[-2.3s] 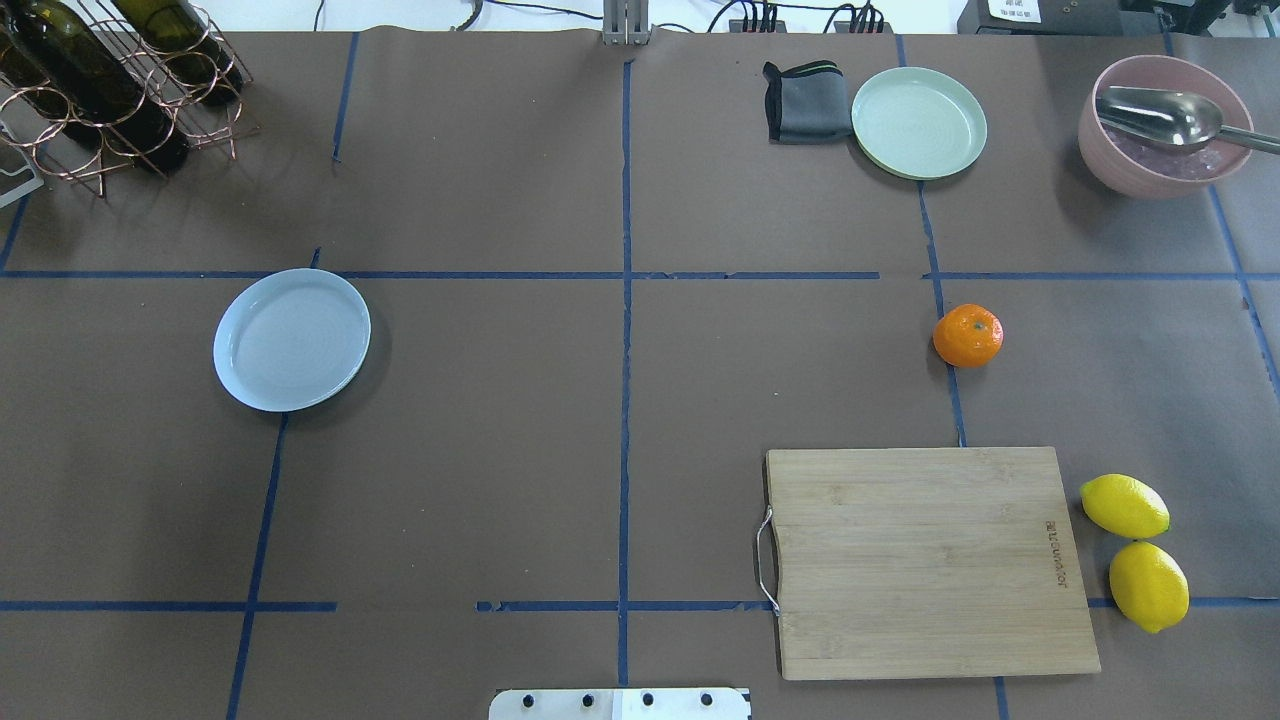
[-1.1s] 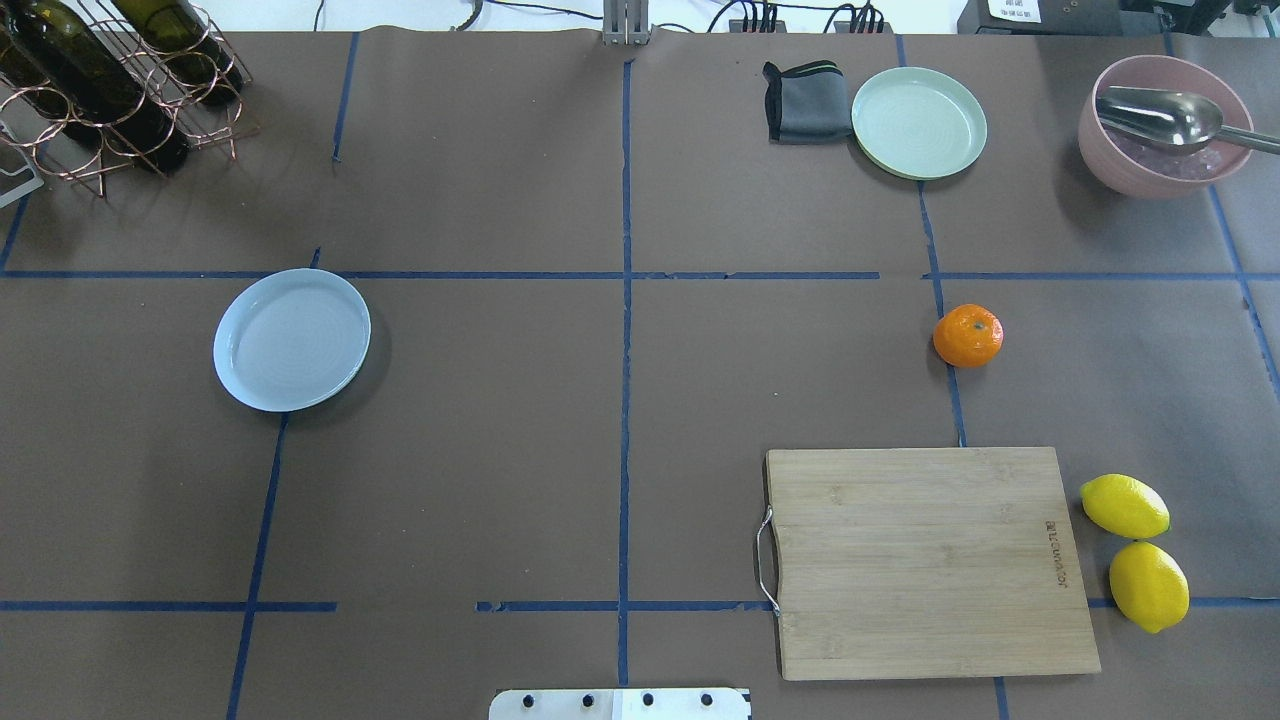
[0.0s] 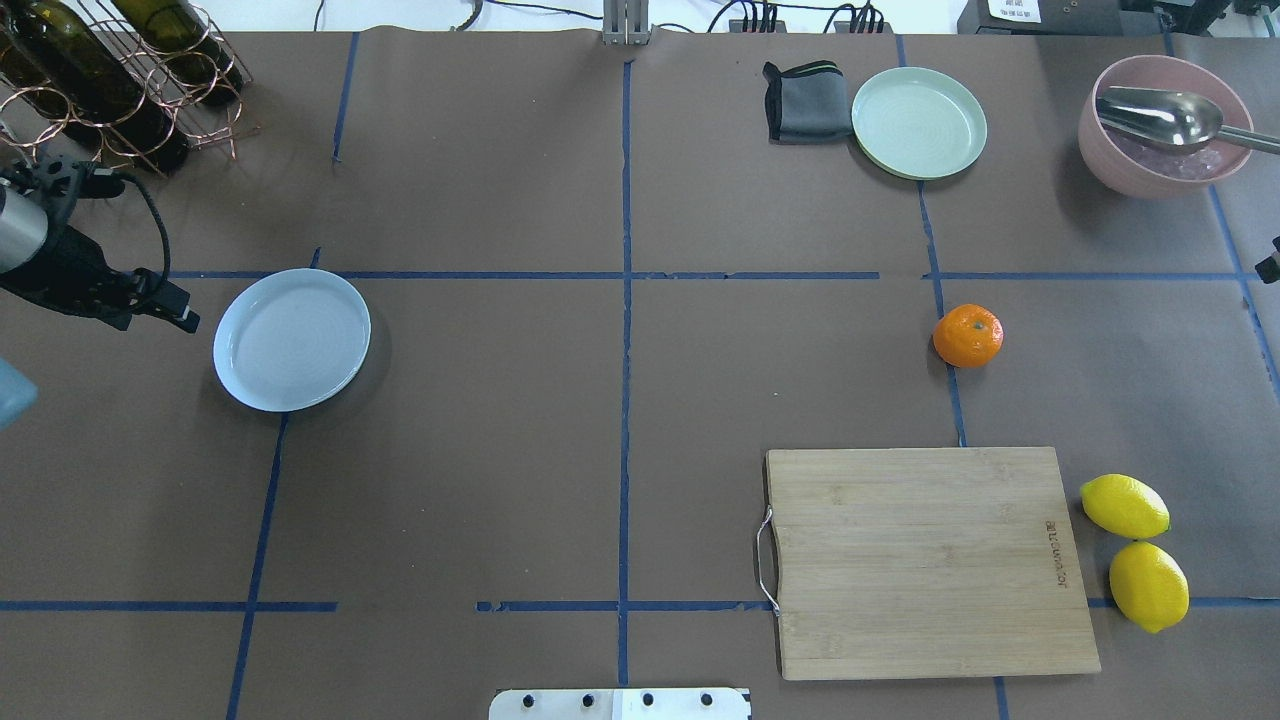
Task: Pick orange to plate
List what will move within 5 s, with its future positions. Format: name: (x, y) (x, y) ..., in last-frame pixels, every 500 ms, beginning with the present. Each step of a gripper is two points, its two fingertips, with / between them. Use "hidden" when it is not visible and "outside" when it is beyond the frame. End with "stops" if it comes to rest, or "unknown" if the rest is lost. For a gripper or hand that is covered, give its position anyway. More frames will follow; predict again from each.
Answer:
light blue plate: (292, 340) (292, 340) (293, 339) (367, 309) (441, 278) (551, 298) (611, 341) (625, 352) stops
robot's left gripper: (128, 322)/(191, 325) (183, 331)/(245, 334) (203, 349)/(253, 352) (241, 345)/(247, 346) (349, 287)/(351, 286) (495, 323)/(497, 322) (544, 362)/(547, 361) (548, 366)/(557, 364) (531, 342)/(573, 329) (514, 327)/(556, 311) (511, 327)/(554, 312)
robot's right gripper: (1265, 277)/outside (1265, 277)/outside (1265, 276)/outside (1264, 275)/outside (1263, 273)/outside (1263, 272)/outside (1260, 268)/outside (1256, 269)/outside (1166, 277)/(1237, 262) (1024, 311)/(1100, 301) (969, 327)/(1046, 323)

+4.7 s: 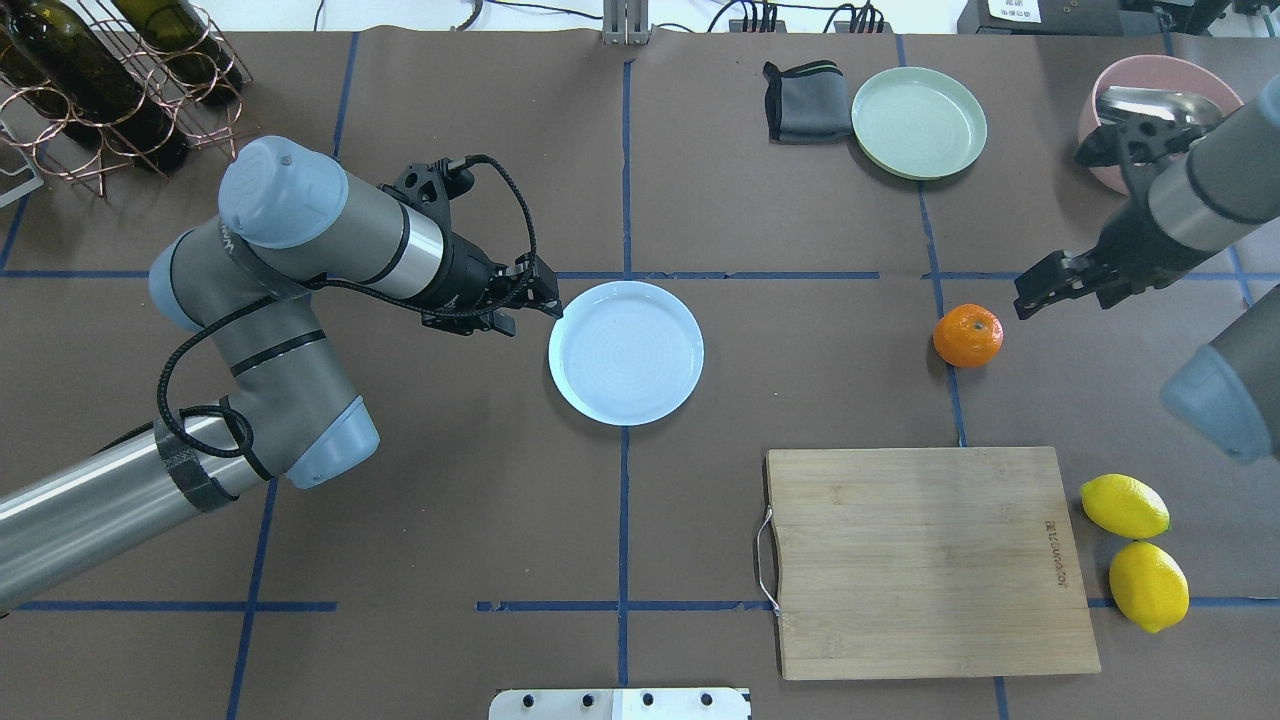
orange: (968, 336) (968, 336) (968, 336) (971, 337) (972, 338) (972, 338) (972, 338) (957, 340) (880, 348) (802, 357) (695, 369)
robot's left gripper: (512, 327)/(555, 311) (511, 327)/(554, 312) (511, 328)/(555, 312) (511, 328)/(555, 313) (511, 328)/(555, 313) (508, 330)/(552, 314) (503, 332)/(547, 316) (503, 332)/(548, 316) (494, 320)/(538, 303) (338, 288)/(383, 271) (202, 275)/(247, 265)
robot's right gripper: (994, 323)/(1069, 313) (960, 324)/(1034, 325) (933, 325)/(1003, 327) (932, 320)/(1002, 320) (935, 318)/(1005, 318) (939, 335)/(1009, 334) (933, 342)/(1003, 340) (930, 342)/(999, 340) (925, 328)/(981, 326) (811, 329)/(867, 333) (660, 361)/(717, 373)

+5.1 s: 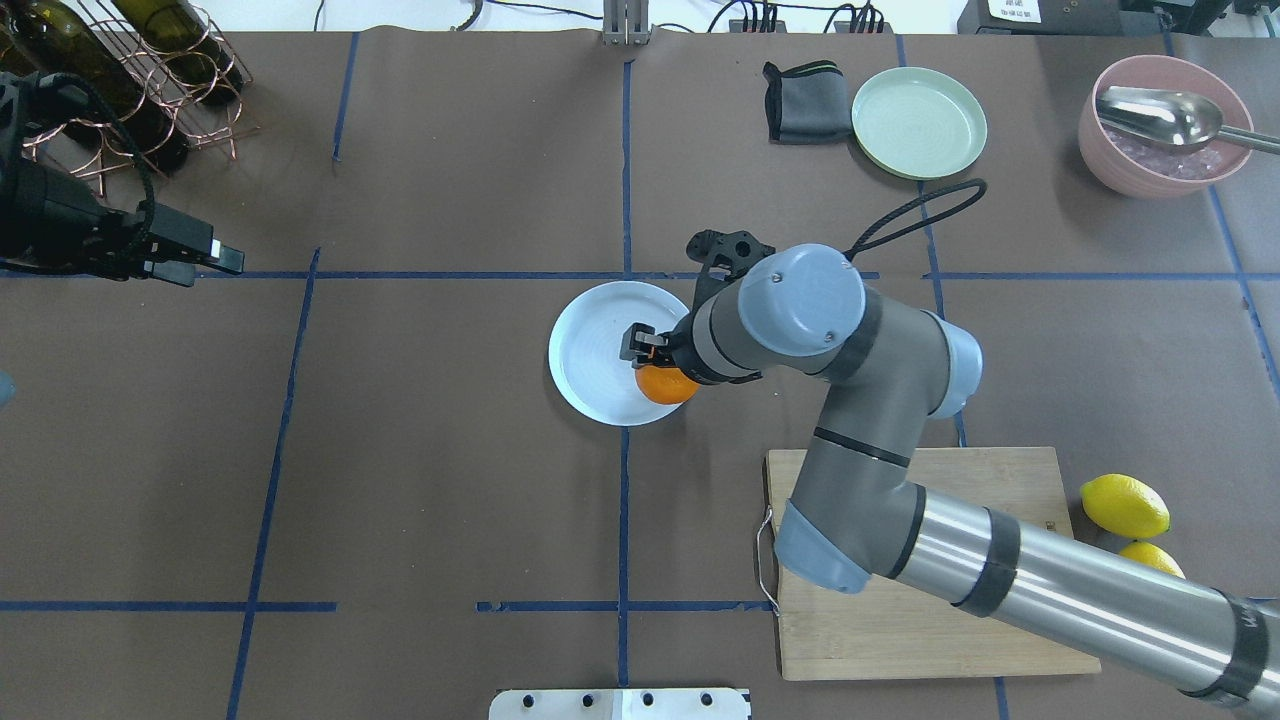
orange: (668, 372) (633, 356) (630, 346) stops
robot's left gripper: (197, 276)/(242, 266) (195, 277)/(241, 267) (195, 277)/(241, 267) (195, 278)/(242, 268) (195, 277)/(242, 267) (194, 278)/(241, 269) (84, 247)/(132, 252) outside outside outside outside
robot's right gripper: (641, 360)/(697, 372) (609, 343)/(664, 356) (607, 331)/(662, 343) (606, 335)/(661, 346) (599, 332)/(669, 345) (666, 274)/(741, 295) (934, 198)/(1005, 225) (1165, 165)/(1237, 178) outside outside outside

